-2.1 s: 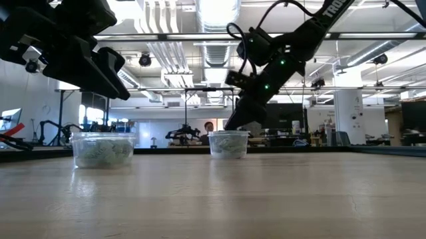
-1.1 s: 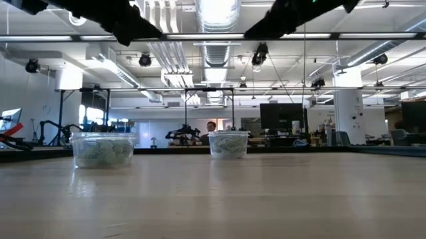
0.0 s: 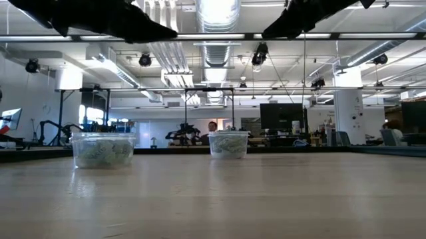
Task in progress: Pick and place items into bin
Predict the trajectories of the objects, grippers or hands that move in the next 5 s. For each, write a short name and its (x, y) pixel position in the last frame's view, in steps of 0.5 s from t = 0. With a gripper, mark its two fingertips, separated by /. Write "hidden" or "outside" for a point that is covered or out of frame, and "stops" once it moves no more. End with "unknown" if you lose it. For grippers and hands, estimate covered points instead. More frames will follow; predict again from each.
robot's left gripper: (179, 36)/(178, 36) (133, 9)/(130, 6) (104, 4)/(100, 0) (99, 5)/(95, 0) (98, 6)/(94, 1) (98, 5)/(94, 0) outside outside outside (92, 1)/outside (96, 3)/outside
robot's right gripper: (264, 34)/(263, 37) (271, 0)/(268, 4) outside outside (324, 1)/(320, 6) outside outside outside outside outside outside

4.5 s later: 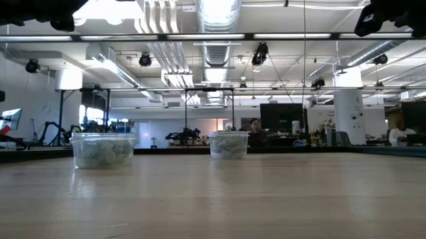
robot's left gripper: (92, 1)/outside (96, 3)/outside (96, 6)/outside (96, 6)/outside (96, 6)/outside stops
robot's right gripper: outside outside outside outside/(347, 4) (336, 26)/(333, 30) (336, 45)/(332, 48) (336, 59)/(333, 62) (333, 69)/(331, 70) (335, 58)/(332, 60) (344, 52)/(340, 53) (343, 55)/(339, 57)

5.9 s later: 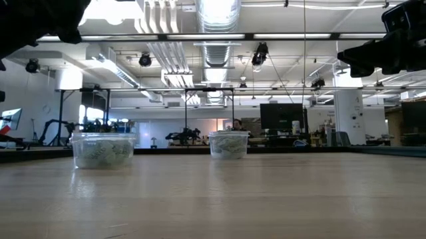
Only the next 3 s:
robot's left gripper: (97, 6)/outside (104, 21)/(98, 12) (116, 61)/(111, 53) (117, 53)/(112, 44) (108, 34)/(101, 24) stops

